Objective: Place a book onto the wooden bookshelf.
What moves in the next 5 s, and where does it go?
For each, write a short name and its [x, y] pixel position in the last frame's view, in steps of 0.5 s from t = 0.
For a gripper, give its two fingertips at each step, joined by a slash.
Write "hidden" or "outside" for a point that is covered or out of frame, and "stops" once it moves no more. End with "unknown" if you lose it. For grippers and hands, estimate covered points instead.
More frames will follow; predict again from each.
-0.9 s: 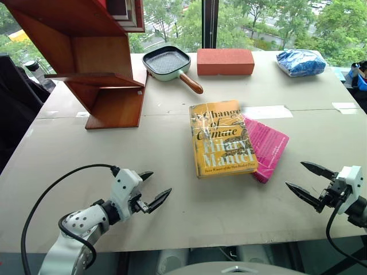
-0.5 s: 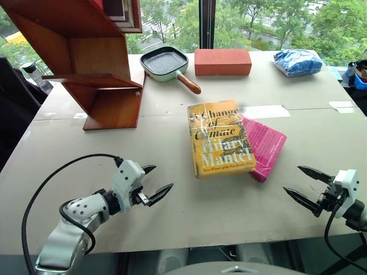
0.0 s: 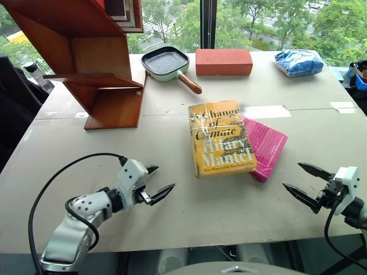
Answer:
yellow paperback book: [221, 138] [228, 138] [228, 138] [228, 138] [227, 133] [204, 65] [155, 32] [103, 51] [86, 62] stops
left gripper: [159, 167]/[175, 183] [160, 164]/[176, 181] [181, 162]/[190, 173] [201, 159]/[203, 166] [217, 151]/[214, 155] [175, 77]/[174, 87] [119, 33]/[119, 47] [72, 47]/[74, 61] [55, 55]/[59, 72] [42, 69]/[55, 92] [54, 116]/[74, 129]
right gripper: [297, 163]/[282, 183] [303, 168]/[287, 187] [299, 161]/[284, 184] [295, 155]/[281, 180] [292, 147]/[278, 176] [285, 111]/[269, 138] [276, 85]/[260, 111] [272, 83]/[256, 108] [273, 84]/[255, 110] [276, 97]/[259, 123] [283, 130]/[268, 153]

